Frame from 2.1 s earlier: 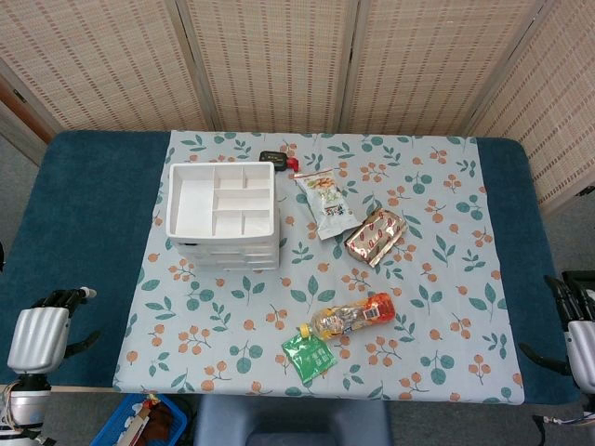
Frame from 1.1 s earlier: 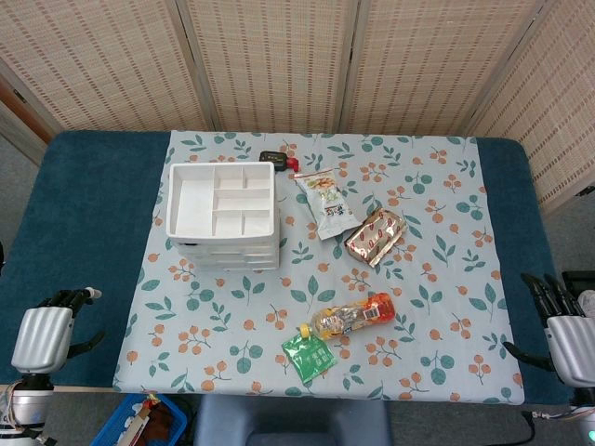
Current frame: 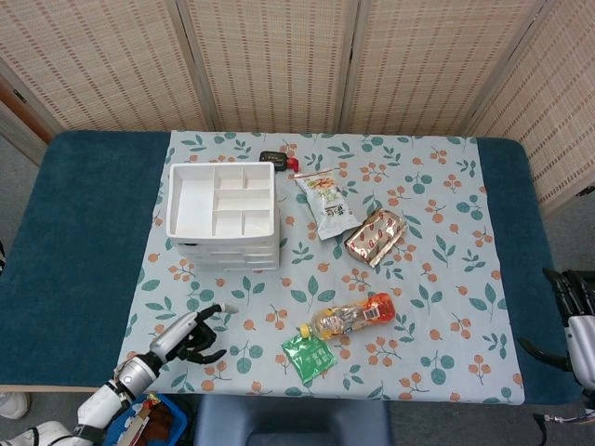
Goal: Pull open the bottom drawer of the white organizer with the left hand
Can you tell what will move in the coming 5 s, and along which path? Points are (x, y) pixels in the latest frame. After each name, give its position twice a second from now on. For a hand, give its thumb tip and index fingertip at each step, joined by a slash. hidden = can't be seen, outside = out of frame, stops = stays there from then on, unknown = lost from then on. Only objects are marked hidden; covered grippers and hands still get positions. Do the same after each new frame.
left robot hand: (225, 351)/(233, 309) (242, 332)/(244, 292) (249, 312)/(244, 280) (251, 294)/(243, 272) (254, 290)/(246, 270) (253, 284)/(243, 267) (253, 282)/(244, 266) (254, 278)/(244, 265) (253, 277)/(244, 264) (251, 283)/(244, 270) (250, 293)/(241, 278)
right robot hand: (520, 339)/(544, 269) (521, 339)/(546, 269) (523, 339)/(549, 270) (526, 340)/(554, 270) (530, 342)/(559, 272) stops

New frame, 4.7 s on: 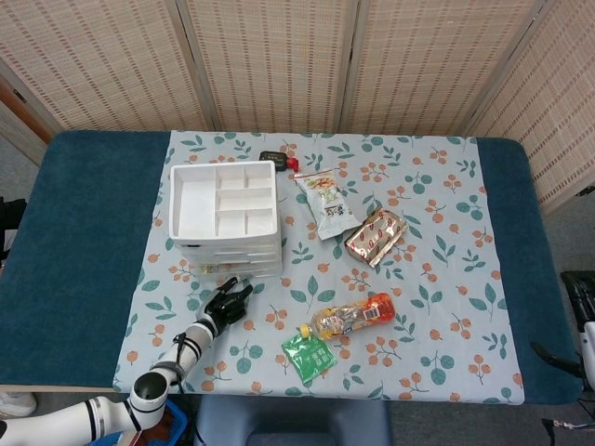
clear plastic bottom drawer: (238, 250) (239, 254) (239, 255) (239, 255) (239, 255) (239, 255) (240, 267) (241, 280) stops
small brown plush toy: (226, 257) (226, 260) (226, 261) (226, 261) (226, 261) (226, 261) (227, 273) (229, 283) stops
left robot hand: (251, 287)/(244, 274) (249, 296)/(239, 281) (240, 306)/(227, 284) (231, 312)/(221, 279) (229, 306)/(221, 271) (231, 306)/(226, 272) (233, 317)/(230, 287) (232, 337)/(234, 306) (230, 320)/(234, 289) (218, 301)/(234, 277) (222, 296)/(239, 279)

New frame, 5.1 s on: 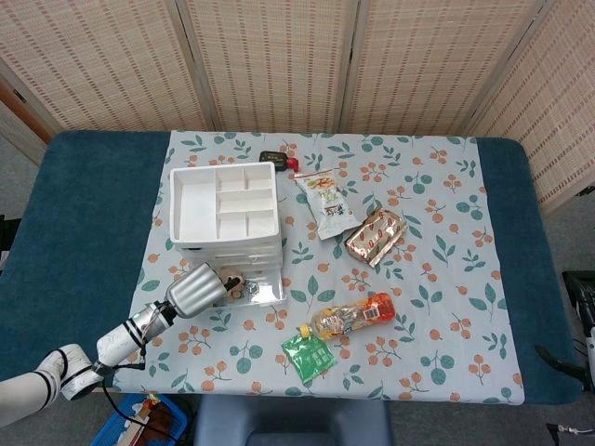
small brown plush toy: (229, 283) (229, 283) (229, 283) (229, 283) (228, 284) (227, 285) (227, 286) (226, 285) (212, 285) (175, 296) (158, 317)
left robot hand: (223, 295)/(240, 280) (226, 297)/(244, 280) (229, 298)/(245, 280) (231, 298)/(245, 282) (231, 298)/(244, 284) (231, 298)/(242, 284) (232, 297)/(242, 285) (231, 296)/(243, 282) (218, 295)/(231, 279) (183, 304)/(193, 285) (166, 324)/(176, 304)

